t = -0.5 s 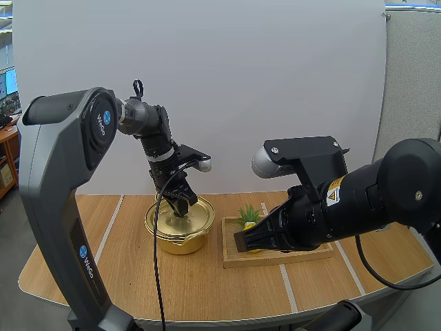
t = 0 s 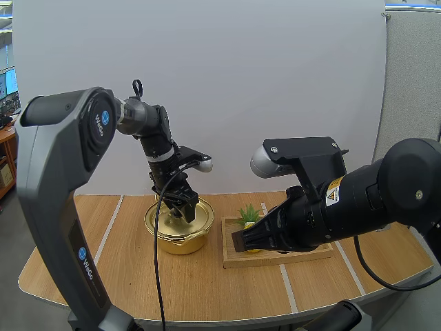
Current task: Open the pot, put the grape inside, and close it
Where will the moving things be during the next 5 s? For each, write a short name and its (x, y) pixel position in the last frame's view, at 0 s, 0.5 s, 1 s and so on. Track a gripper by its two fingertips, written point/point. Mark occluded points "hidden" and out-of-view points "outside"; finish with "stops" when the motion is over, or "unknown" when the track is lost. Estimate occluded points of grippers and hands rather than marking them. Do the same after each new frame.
robot's left gripper: (176, 204)/(194, 217) (171, 173)/(190, 188) (160, 135)/(185, 154) (147, 144)/(177, 165) (141, 150)/(174, 172) (141, 157)/(142, 157) (140, 206)/(140, 207) (134, 174)/(134, 174) (123, 160)/(123, 160) (126, 191)/(126, 191) (135, 233)/(135, 233)
robot's right gripper: (265, 233)/(265, 233) (265, 233)/(265, 233) (265, 233)/(265, 233) (265, 233)/(265, 233) (265, 233)/(265, 233) (272, 229)/(272, 229) (288, 220)/(288, 220) (302, 163)/(302, 163) (317, 130)/(317, 130) (303, 178)/(303, 178) (303, 229)/(303, 229)

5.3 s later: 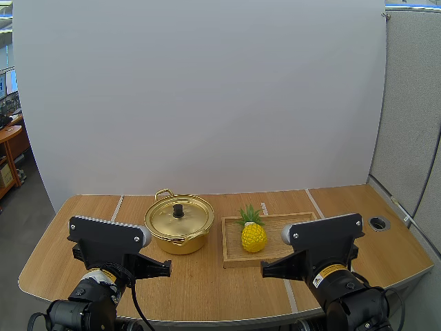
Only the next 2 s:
robot's left gripper: (135, 235)/(135, 235) (133, 236)/(133, 236) (133, 236)/(133, 236) (131, 229)/(131, 229) (130, 227)/(130, 227)

